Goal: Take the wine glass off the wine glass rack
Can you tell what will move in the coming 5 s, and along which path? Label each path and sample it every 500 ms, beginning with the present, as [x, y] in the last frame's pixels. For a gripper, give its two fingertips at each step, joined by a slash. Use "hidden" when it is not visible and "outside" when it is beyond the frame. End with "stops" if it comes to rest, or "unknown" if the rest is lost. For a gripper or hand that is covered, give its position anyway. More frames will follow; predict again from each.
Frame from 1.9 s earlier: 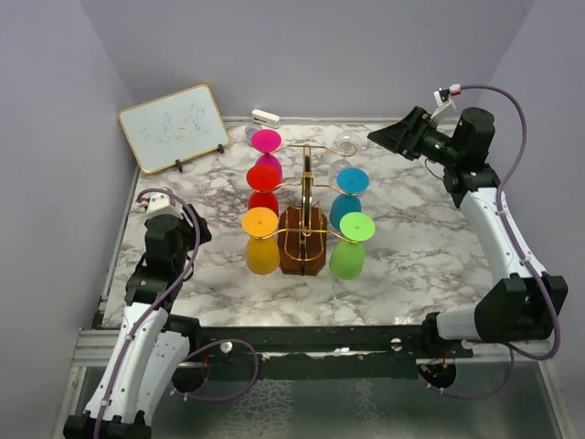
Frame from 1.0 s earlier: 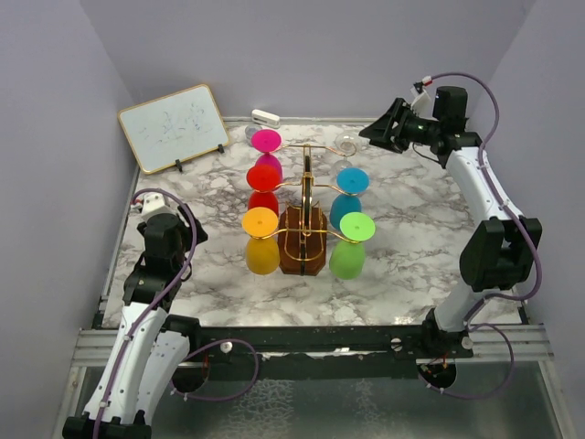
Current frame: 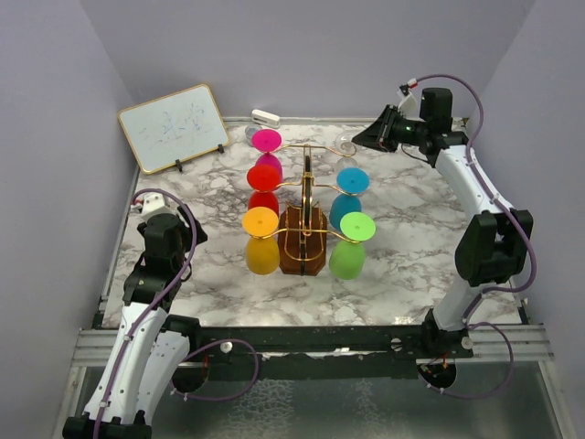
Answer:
clear wine glass: [346, 164] [353, 160] [350, 161] [344, 160] [338, 142] [343, 116] [350, 124] [339, 145] [302, 147] [292, 142] [280, 152]
robot's left gripper: [173, 232]/[196, 222] [173, 232]/[196, 222] [172, 233]/[196, 222] [172, 233]/[195, 222] [172, 233]/[195, 222] [172, 232]/[195, 222] [177, 202]/[200, 195] [197, 130]/[217, 131] [218, 139]/[234, 138] [216, 139]/[231, 137] [210, 129]/[225, 126]
robot's right gripper: [354, 141]/[355, 142] [356, 139]/[356, 140] [353, 143]/[354, 144] [350, 139]/[351, 140] [342, 131]/[342, 131] [343, 88]/[343, 88] [330, 138]/[331, 136] [334, 192]/[335, 190] [294, 201]/[294, 199] [291, 194]/[291, 193] [288, 198]/[288, 198]

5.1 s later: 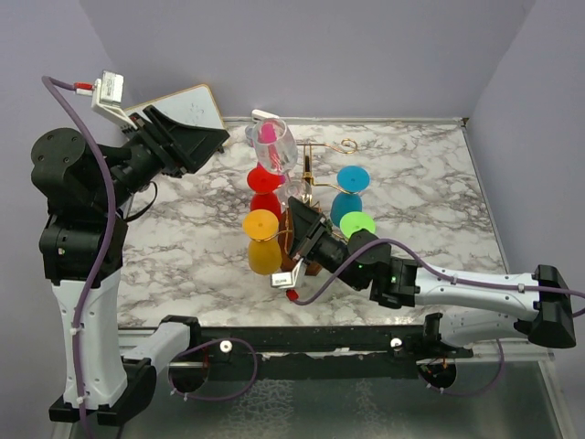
clear wine glass: [278, 154] [260, 174] [251, 177] [250, 178] [251, 176] [254, 164] [232, 127] [220, 126] [188, 140] [180, 172] [179, 182]
robot's left gripper: [210, 131]/[225, 129] [215, 153]/[230, 148] [222, 156]/[236, 151] [229, 157]/[231, 157] [228, 158]/[229, 158] [227, 152]/[229, 152] [198, 114]/[200, 114] [194, 113]/[196, 112] [159, 132]/[161, 131] [161, 167]/[163, 166] [164, 174]/[165, 173]
robot's right gripper: [288, 200]/[288, 199] [286, 214]/[285, 214] [278, 216]/[277, 216] [279, 216]/[278, 216] [286, 213]/[281, 210] [301, 208]/[287, 196] [309, 210]/[298, 196] [303, 181]/[309, 154] [328, 79]/[346, 67] [374, 123]/[375, 123] [374, 148]/[376, 147]

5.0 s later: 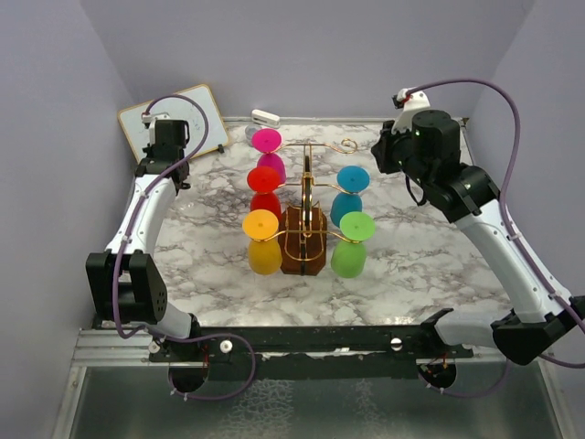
blue wine glass: [348, 201] [348, 201] [348, 201] [348, 201] [348, 201] [348, 201] [348, 201] [348, 201] [348, 201] [348, 201] [355, 191]
robot's left gripper: [164, 174]/[165, 174] [166, 174]/[167, 174] [160, 173]/[171, 170] [153, 152]/[165, 148] [213, 186]/[213, 186] [217, 202]/[218, 202] [214, 203]/[214, 203] stops
robot's right gripper: [374, 148]/[376, 147] [377, 153]/[380, 153] [380, 153]/[381, 152] [377, 154]/[379, 154] [375, 161]/[377, 160] [380, 135]/[394, 141] [367, 176]/[376, 181] [364, 178]/[371, 181] [362, 177]/[368, 180] [362, 175]/[365, 177] [363, 172]/[363, 173]

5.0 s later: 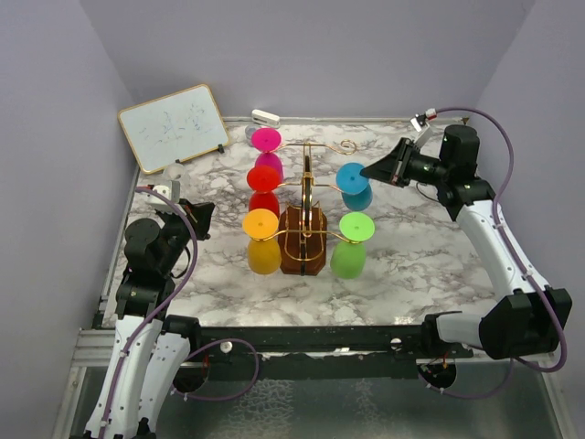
blue wine glass: [356, 190] [355, 192] [354, 194] [354, 197] [347, 185] [341, 169] [322, 137] [297, 122] [270, 177] [260, 188] [250, 202]
robot's left gripper: [213, 203]/[213, 203] [213, 203]/[213, 203] [213, 203]/[213, 203] [213, 203]/[213, 203] [213, 203]/[213, 203] [212, 203]/[213, 203] [211, 203]/[214, 203] [196, 192]/[203, 190] [166, 119]/[189, 116] [206, 156]/[224, 155] [212, 189]/[227, 190]
robot's right gripper: [363, 172]/[363, 172] [364, 170]/[365, 170] [366, 175]/[366, 175] [363, 182]/[363, 182] [355, 174]/[355, 174] [358, 156]/[359, 157] [344, 132]/[345, 132] [276, 180]/[276, 179] [272, 226]/[272, 225] [272, 234]/[271, 234] [268, 244]/[267, 244]

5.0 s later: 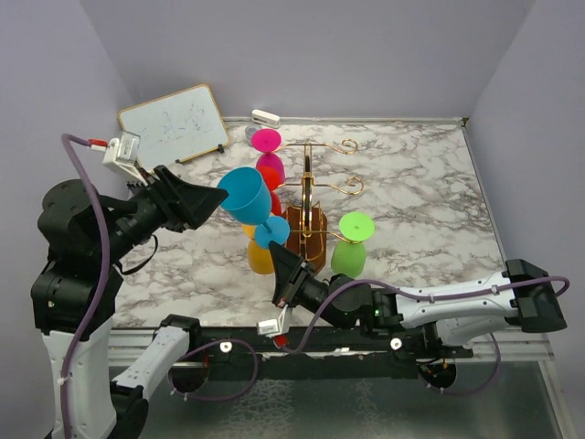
blue wine glass: [250, 202] [248, 219] [240, 222] [237, 209] [223, 151] [217, 117] [211, 114] [206, 132] [216, 150] [211, 158] [211, 158]
robot's left gripper: [211, 189]/[226, 189] [214, 203]/[229, 202] [221, 205]/[221, 205] [214, 198]/[214, 198] [191, 141]/[192, 141] [198, 107]/[199, 107] [176, 112]/[176, 112] [175, 127]/[176, 127] [198, 139]/[198, 139] [192, 149]/[194, 149] [179, 137]/[192, 134]
robot's right gripper: [268, 244]/[268, 244] [267, 256]/[266, 256] [268, 256]/[267, 256] [271, 254]/[266, 251] [275, 255]/[269, 252] [292, 200]/[303, 187] [346, 161]/[370, 149] [347, 186]/[369, 175] [351, 192]/[373, 181] [355, 195]/[377, 185] [346, 204]/[368, 191]

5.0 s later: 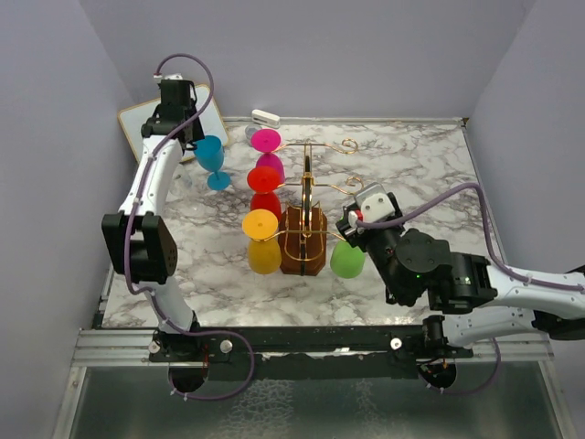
green wine glass: [350, 250] [350, 250] [350, 250] [350, 250] [350, 250] [350, 250] [350, 250] [350, 249] [353, 241] [358, 230] [358, 230]
robot's left gripper: [178, 137]/[192, 134] [174, 150]/[191, 147] [196, 196]/[211, 197] [199, 206]/[214, 207] stops
robot's right gripper: [345, 204]/[368, 191] [317, 206]/[338, 191] [356, 110]/[381, 103] [399, 169]/[404, 172] [385, 212]/[389, 214] [381, 225]/[384, 227] [376, 223]/[378, 225] [364, 225]/[366, 226] [361, 220]/[362, 220] stops

